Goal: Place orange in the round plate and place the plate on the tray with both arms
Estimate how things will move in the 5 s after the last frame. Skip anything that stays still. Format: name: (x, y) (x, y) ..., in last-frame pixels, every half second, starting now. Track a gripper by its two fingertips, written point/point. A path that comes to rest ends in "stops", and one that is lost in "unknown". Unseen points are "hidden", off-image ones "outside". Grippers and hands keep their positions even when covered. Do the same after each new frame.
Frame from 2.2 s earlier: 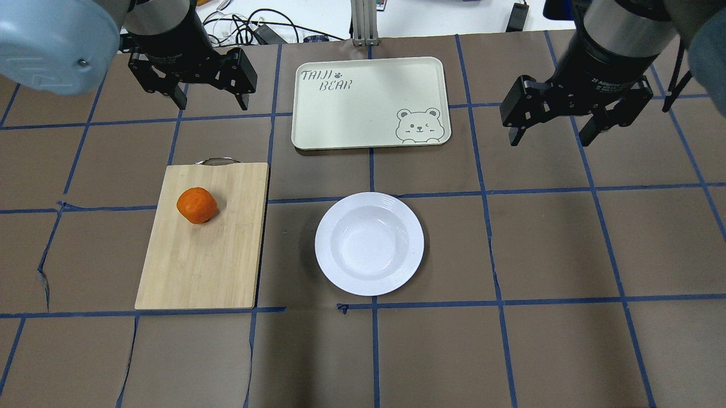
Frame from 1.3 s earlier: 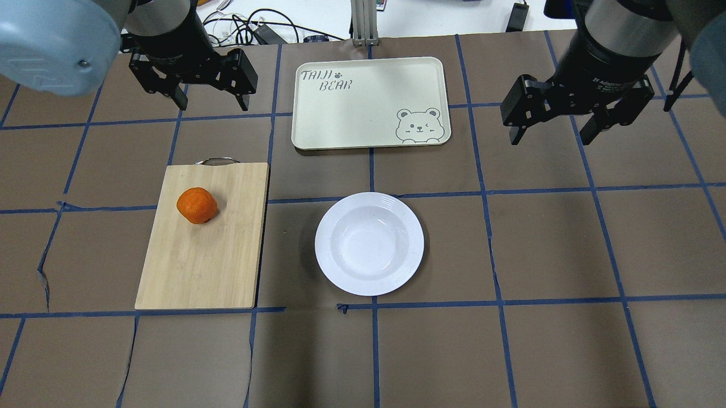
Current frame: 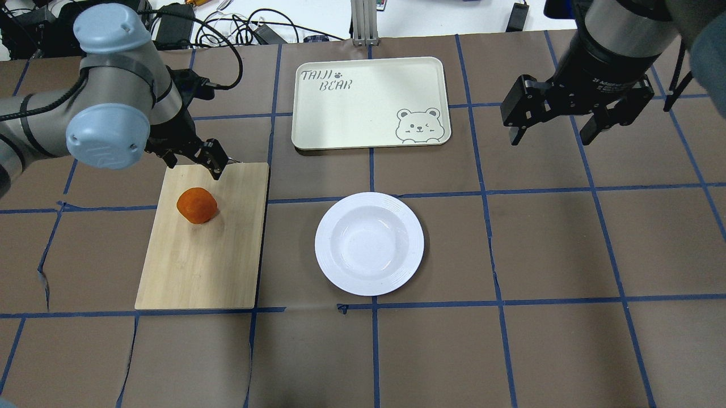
orange: (197, 205) (198, 207) (200, 208) (227, 204) (253, 200) (293, 215) (343, 244) (365, 254) stops
robot's left gripper: (176, 165)/(217, 175) (179, 185)/(213, 204) (190, 198)/(216, 217) (192, 193)/(216, 208) (220, 188)/(248, 197) (301, 210)/(334, 212) (347, 247)/(381, 249) (352, 251)/(385, 253) (346, 237)/(389, 237) (315, 215)/(364, 213) (231, 169)/(286, 162)
robot's right gripper: (515, 139)/(580, 140) (514, 139)/(579, 140) (514, 139)/(579, 139) (514, 139)/(578, 139) (514, 139)/(578, 140) (513, 139)/(578, 140) (514, 139)/(578, 140) (514, 139)/(578, 140) (511, 143)/(574, 144) (517, 145)/(576, 148) (514, 144)/(564, 150)

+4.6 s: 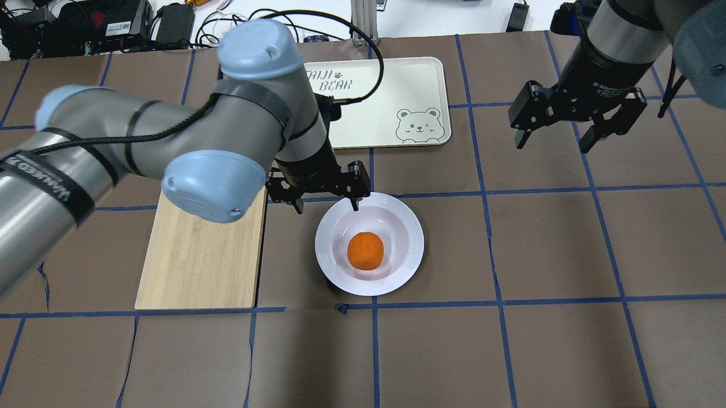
orange: (365, 250) (365, 250) (365, 250) (365, 250) (365, 250) (365, 250) (365, 250) (365, 250) (364, 246) (361, 223) (359, 201)
round white plate: (370, 244) (370, 244) (370, 244) (370, 244) (370, 244) (370, 244) (370, 244) (369, 244) (367, 242) (364, 232) (361, 222)
robot's left gripper: (303, 208)/(354, 205) (213, 161)/(269, 155) (175, 140)/(234, 134) (172, 124)/(231, 116) stops
robot's right gripper: (520, 144)/(578, 148) (508, 145)/(557, 151) (463, 169)/(501, 179) (434, 191)/(465, 202) (409, 203)/(439, 212) (397, 213)/(426, 220) (394, 219)/(419, 224) (392, 224)/(412, 229) (392, 227)/(408, 231) (393, 233)/(396, 233) (392, 214)/(395, 215)

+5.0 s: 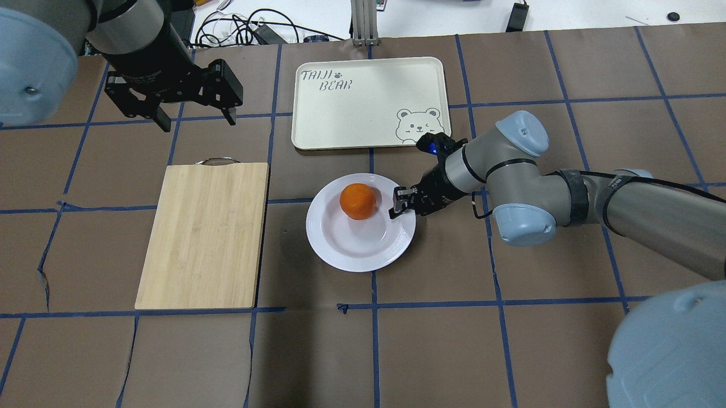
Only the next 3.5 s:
orange: (358, 201) (360, 160) (362, 120) (364, 97) stops
round white plate: (361, 222) (360, 180) (360, 137) (361, 113) (364, 107) stops
robot's right gripper: (392, 214)/(395, 214) (392, 163)/(394, 163) (390, 129)/(392, 130) (390, 110)/(393, 111) (392, 108)/(394, 109) (393, 96)/(413, 104) (420, 76)/(457, 85) (462, 94)/(511, 100)

